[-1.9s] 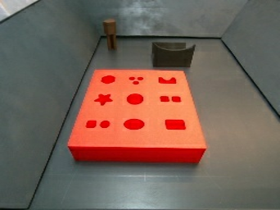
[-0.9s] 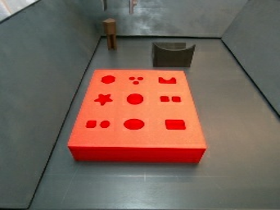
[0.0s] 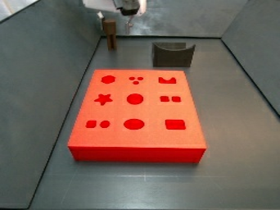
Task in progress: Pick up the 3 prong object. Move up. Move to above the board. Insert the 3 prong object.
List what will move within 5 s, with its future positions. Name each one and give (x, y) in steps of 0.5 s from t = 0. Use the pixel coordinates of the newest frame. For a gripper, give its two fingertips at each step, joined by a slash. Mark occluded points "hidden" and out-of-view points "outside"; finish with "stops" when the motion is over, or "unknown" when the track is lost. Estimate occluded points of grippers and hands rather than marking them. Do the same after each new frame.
brown three-prong peg: (111, 34) (113, 35) (113, 34) (111, 35) (109, 23) (108, 12) (106, 3) (105, 0) hidden hidden hidden
gripper: (127, 34)/(105, 31) (120, 34)/(111, 33) (120, 34)/(110, 32) (118, 34)/(108, 32) (118, 23)/(108, 22) (116, 10)/(105, 9) outside outside outside outside outside

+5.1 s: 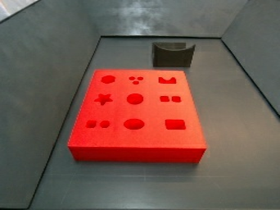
brown three-prong peg: hidden hidden (140, 4) (146, 16) (145, 20) (143, 27) (140, 35) (140, 47) (141, 53) (141, 56) (141, 57)
gripper: outside outside outside (160, 15)/(139, 13) (157, 21)/(137, 19) (155, 27)/(136, 24) (152, 39)/(135, 34) (151, 49)/(136, 44) (151, 61)/(139, 55) (150, 62)/(141, 54) (149, 62)/(144, 54)

